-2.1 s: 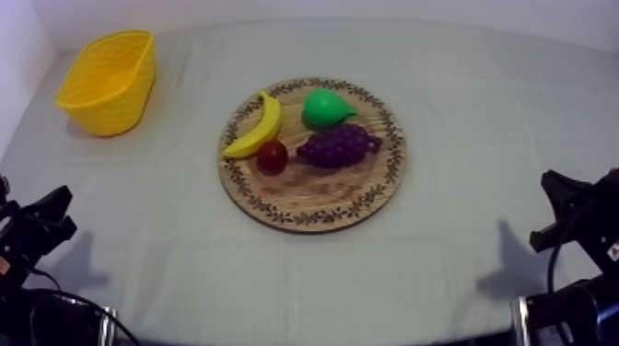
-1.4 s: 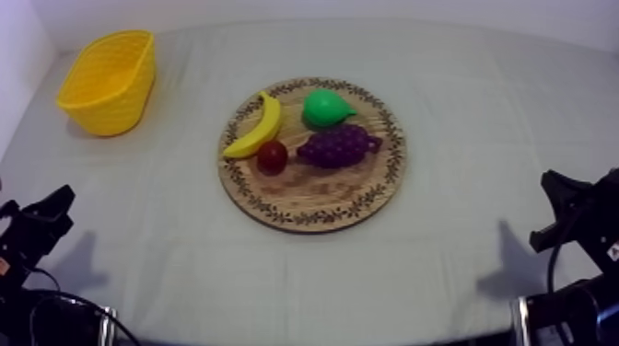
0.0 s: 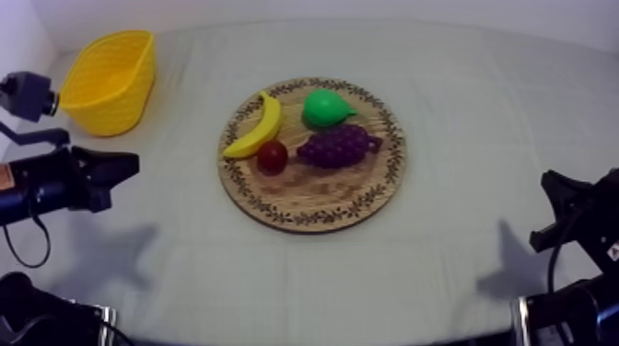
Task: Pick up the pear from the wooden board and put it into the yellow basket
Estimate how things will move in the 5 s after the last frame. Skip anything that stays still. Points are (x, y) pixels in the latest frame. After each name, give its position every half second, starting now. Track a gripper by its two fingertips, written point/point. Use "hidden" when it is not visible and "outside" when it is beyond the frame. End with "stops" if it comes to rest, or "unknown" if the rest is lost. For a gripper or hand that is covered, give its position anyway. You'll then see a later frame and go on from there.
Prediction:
robot's left gripper: (138, 168)/(138, 168) (193, 124)/(193, 124) (261, 91)/(261, 91) (326, 48)/(326, 48) (320, 31)/(320, 31) (322, 34)/(323, 35) (305, 29)/(313, 46) (294, 41)/(316, 81) (305, 71)/(329, 114) (307, 90)/(331, 129) (311, 97)/(335, 130)

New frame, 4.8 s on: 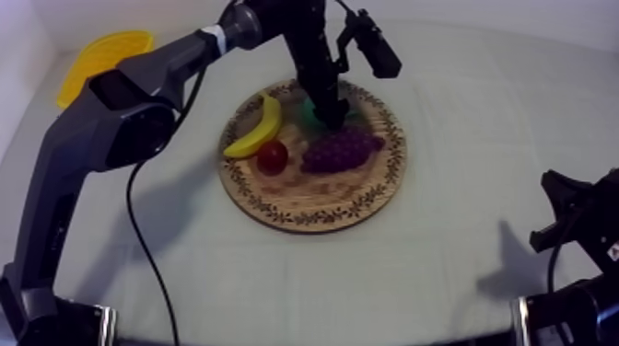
green pear: (326, 110) (325, 109) (329, 94) (296, 66) (237, 37) (164, 19) (99, 31) (87, 53) (98, 78) (99, 101) (114, 95)
robot's left gripper: (311, 94)/(335, 131) (314, 98)/(335, 125) (317, 89)/(338, 117) (300, 51)/(323, 81) (245, 27)/(270, 54) (153, 16)/(178, 33) (78, 32)/(103, 41) (72, 54)/(97, 60) (90, 74)/(117, 78) (91, 75)/(128, 79) (92, 77)/(114, 77)

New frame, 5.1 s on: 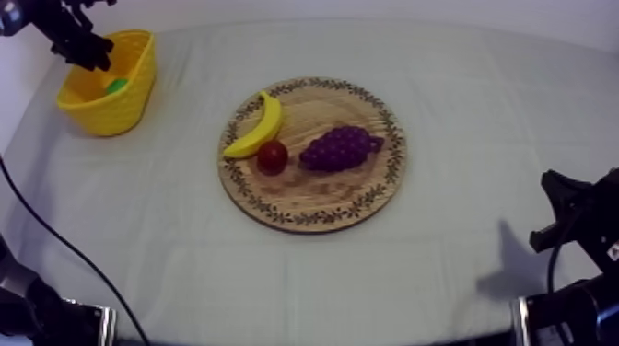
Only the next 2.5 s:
robot's left gripper: (92, 74)/(110, 74) (87, 54)/(97, 55) (72, 37)/(82, 37) (74, 32)/(80, 32) (72, 66)/(73, 66) (65, 152)/(65, 152)

